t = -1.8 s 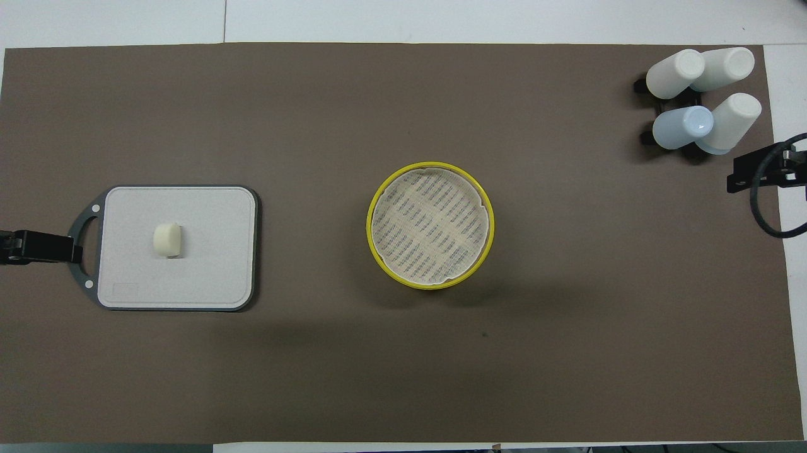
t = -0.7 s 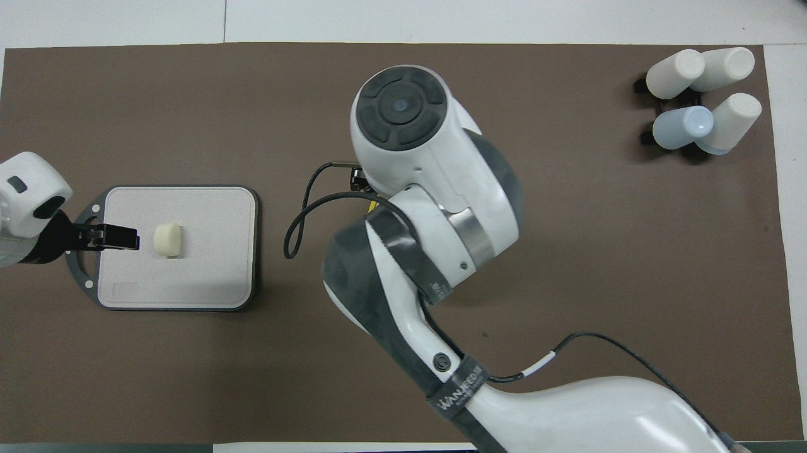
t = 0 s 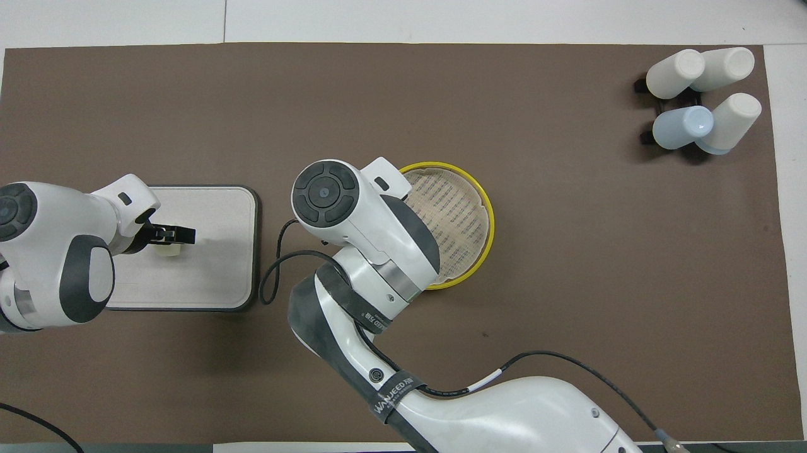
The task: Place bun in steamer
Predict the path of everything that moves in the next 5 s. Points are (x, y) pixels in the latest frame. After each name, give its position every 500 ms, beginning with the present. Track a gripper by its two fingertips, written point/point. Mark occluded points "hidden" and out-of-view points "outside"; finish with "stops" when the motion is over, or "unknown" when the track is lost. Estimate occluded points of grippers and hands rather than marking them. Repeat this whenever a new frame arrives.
small white bun: (168, 239) (168, 239) (172, 236) (167, 203) (325, 198) hidden hidden hidden hidden hidden hidden
yellow-rimmed steamer lid with white liner: (430, 225) (431, 225) (435, 225) (550, 194) (689, 175) (739, 182) (746, 187) (680, 181) (546, 188) (463, 207) (443, 221)
robot's left gripper: (186, 236)/(141, 236) (186, 241)/(149, 241) (173, 240)/(165, 240) (160, 206)/(151, 207) (337, 183)/(327, 186) (412, 213)/(402, 216) (426, 217)/(398, 224) (364, 189)/(316, 205) (149, 178)/(90, 194) (94, 199)/(31, 212) (96, 206)/(28, 212)
robot's right gripper: (392, 230)/(344, 229) (390, 231)/(360, 230) (376, 233)/(369, 233) (459, 198)/(453, 199) (643, 187)/(637, 189) (719, 209)/(713, 211) (708, 212)/(702, 214) (652, 201)/(646, 203) (476, 207)/(469, 207) (398, 219)/(392, 219) (383, 229)/(378, 229)

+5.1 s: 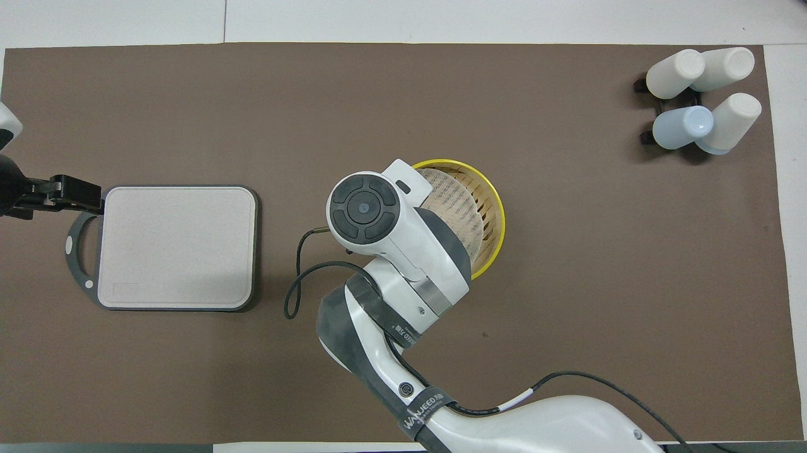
yellow-rimmed steamer lid with white liner: (441, 223) (431, 231) (434, 228) (433, 228) (435, 228) (435, 226) (439, 213) (435, 196) (427, 204) (429, 218) (430, 223)
robot's right gripper: (383, 230)/(377, 231) (373, 241)/(367, 241) (376, 234)/(370, 234) (374, 233)/(368, 233) (377, 224)/(371, 224) (377, 220)/(371, 220) (378, 216)/(373, 216) (381, 194)/(376, 194) (368, 210)/(362, 210) (373, 227)/(367, 227) (376, 231)/(370, 232)

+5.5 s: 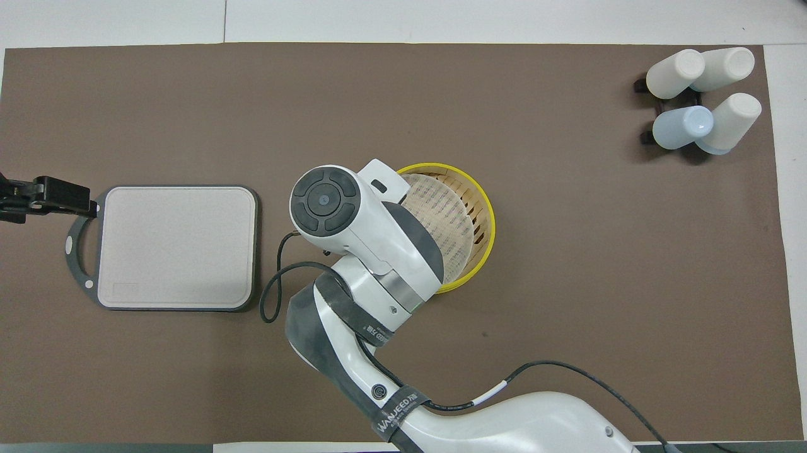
robot's right gripper: (371, 236)/(366, 237) (373, 230)/(367, 230) (374, 231)/(368, 231) (377, 232)/(365, 233) (405, 210)/(356, 211) (536, 194)/(473, 192) (676, 193)/(607, 199) (709, 202)/(641, 206) (757, 206)/(692, 201) (766, 202)/(701, 197) (765, 201)/(701, 197)

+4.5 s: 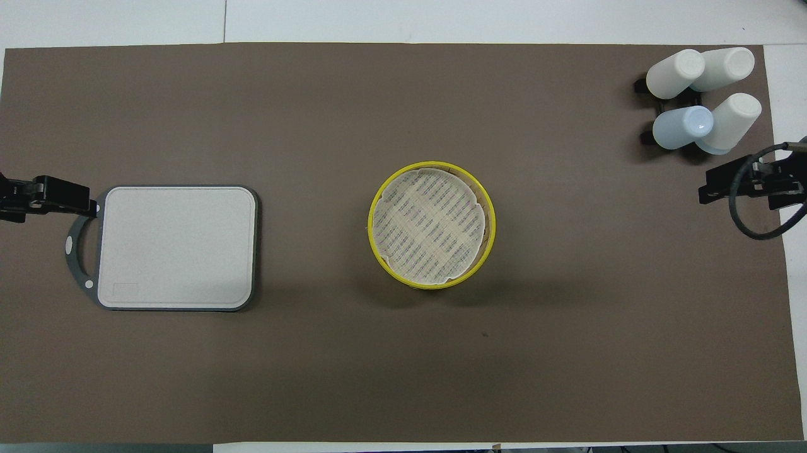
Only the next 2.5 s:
robot's right gripper: (765, 202)/(701, 197) (767, 201)/(702, 197) (757, 193)/(693, 191) (757, 192)/(691, 188) (752, 194)/(686, 187) (786, 200)/(718, 189)

